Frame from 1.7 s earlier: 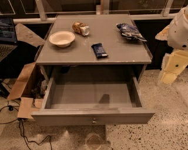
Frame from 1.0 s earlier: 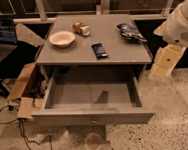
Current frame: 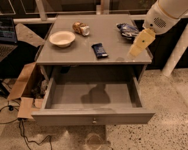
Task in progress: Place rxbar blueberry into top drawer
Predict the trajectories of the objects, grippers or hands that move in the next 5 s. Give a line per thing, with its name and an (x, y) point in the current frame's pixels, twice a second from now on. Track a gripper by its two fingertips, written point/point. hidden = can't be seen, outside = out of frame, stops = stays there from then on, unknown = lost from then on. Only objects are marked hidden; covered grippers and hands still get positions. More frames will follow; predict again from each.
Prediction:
robot gripper: (130, 57)/(144, 26) (126, 57)/(140, 27) (116, 56)/(130, 28) (103, 56)/(116, 30) (97, 56)/(111, 31) (98, 56)/(111, 32) (97, 55)/(111, 33) (96, 54)/(110, 33) (95, 56)/(108, 35) (92, 59)/(106, 39) (92, 60)/(104, 42)

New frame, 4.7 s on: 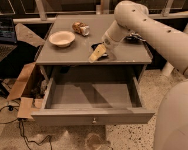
dark blue rxbar blueberry: (100, 51) (100, 51) (100, 51) (98, 51) (97, 52) (97, 52) (97, 52) (101, 51) (104, 51) (108, 54) (111, 59)
robot gripper: (91, 61)/(105, 41) (92, 60)/(104, 42) (93, 58)/(103, 43) (94, 57)/(101, 47) (95, 56)/(99, 50) (95, 56)/(99, 50) (95, 56)/(99, 50) (99, 55)/(102, 48) (103, 55)/(106, 48) (107, 57)/(109, 50) (111, 63)/(111, 55)

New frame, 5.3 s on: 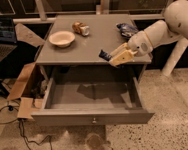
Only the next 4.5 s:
dark blue rxbar blueberry: (111, 59) (108, 67) (108, 76) (110, 84) (112, 93) (112, 93) (112, 93) (111, 94) (110, 98) (110, 101)
robot gripper: (111, 63)/(111, 55) (108, 71)/(108, 63) (108, 80)/(109, 72) (109, 88)/(111, 80) (111, 96)/(113, 89) (111, 96)/(113, 90) (110, 96)/(113, 90) (110, 97)/(113, 90) (109, 100)/(116, 87) (109, 102)/(119, 85)

